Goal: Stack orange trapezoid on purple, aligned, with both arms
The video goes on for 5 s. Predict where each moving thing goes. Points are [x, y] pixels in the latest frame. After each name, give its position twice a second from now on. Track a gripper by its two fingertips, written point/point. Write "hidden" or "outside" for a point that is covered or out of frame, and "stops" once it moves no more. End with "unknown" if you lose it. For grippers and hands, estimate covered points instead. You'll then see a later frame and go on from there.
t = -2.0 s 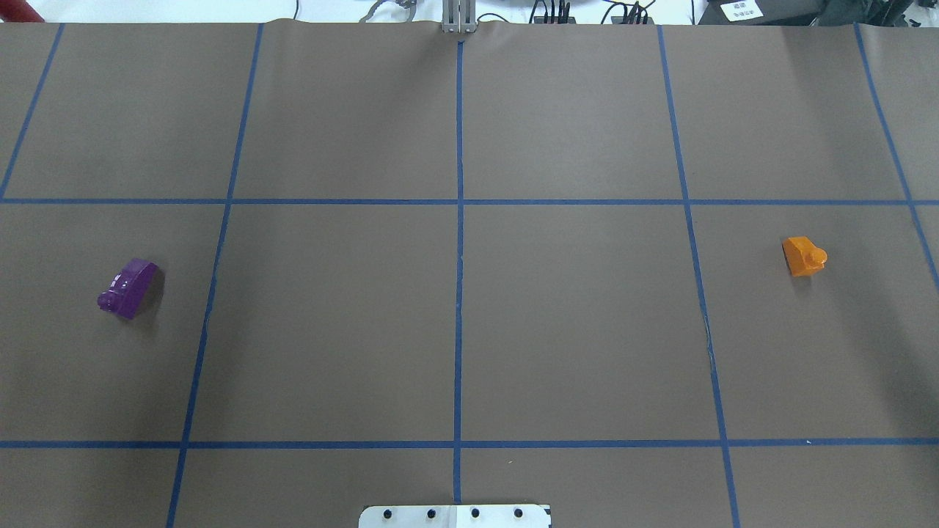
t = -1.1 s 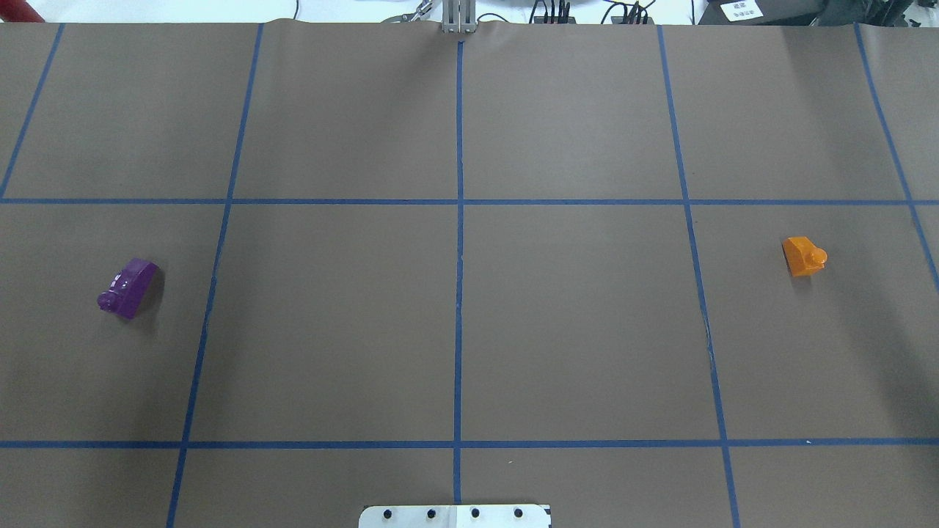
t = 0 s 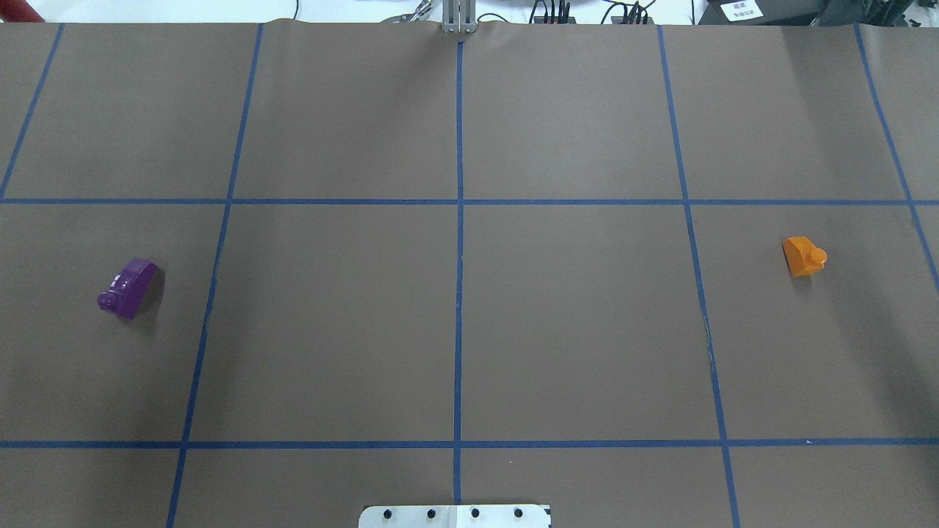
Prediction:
purple trapezoid block: [129, 287] [129, 287] [129, 287] [129, 287] [129, 287] [141, 284] [169, 277] [198, 270] [296, 277] [430, 297] [450, 301]
robot's left gripper: outside outside outside [40, 270]/[88, 284] [86, 293]/[132, 310] [100, 291]/[144, 309] [118, 298]/[137, 305] [160, 277]/[178, 282] [307, 302]/[328, 305] [422, 307]/[443, 308] [441, 313]/[462, 314]

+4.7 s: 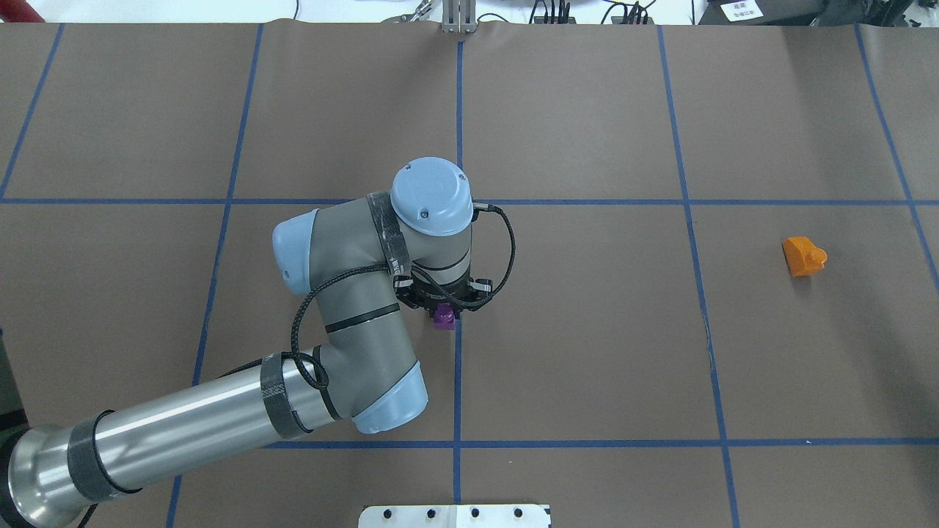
orange trapezoid block: [804, 257] [804, 257] [804, 257] [804, 257] [804, 257] [804, 257] [804, 257] [805, 257] [797, 253] [711, 242] [563, 264]
robot's left gripper: [434, 312]/[455, 313] [447, 311]/[468, 312] [448, 311]/[468, 312] [448, 313]/[472, 314] [434, 307]/[488, 309] [434, 305]/[489, 307] [434, 304]/[489, 305] [433, 303]/[488, 305] [432, 303]/[487, 305] [423, 282]/[479, 283] [337, 269]/[393, 275]
robot's right gripper: outside outside outside outside [876, 273]/[932, 269] [809, 259]/[863, 253] [787, 261]/[837, 252] [788, 266]/[832, 259] [786, 257]/[804, 254] [701, 240]/[721, 240] [547, 266]/[567, 269]

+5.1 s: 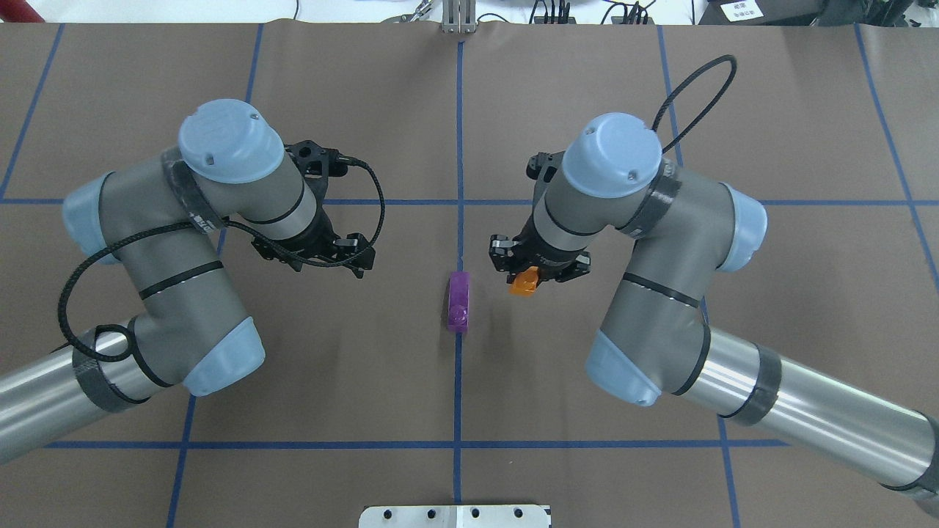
orange trapezoid block: [525, 276] [470, 301] [458, 302] stops
robot's left gripper: [312, 267]/[368, 273] [271, 262]/[327, 270] [270, 263]/[325, 271] [269, 263]/[325, 271] [270, 264]/[325, 271] [270, 264]/[325, 271] [270, 265]/[326, 272] [264, 264]/[320, 271] [177, 249]/[232, 263] [36, 227]/[88, 248] outside
robot's right gripper: [513, 278]/[534, 282] [454, 307]/[475, 311] [446, 307]/[468, 310] [449, 309]/[470, 311] [451, 313]/[472, 314] [451, 315]/[472, 315] [447, 316]/[477, 315] [439, 292]/[497, 292] [573, 269]/[630, 270] [769, 253]/[825, 246] outside

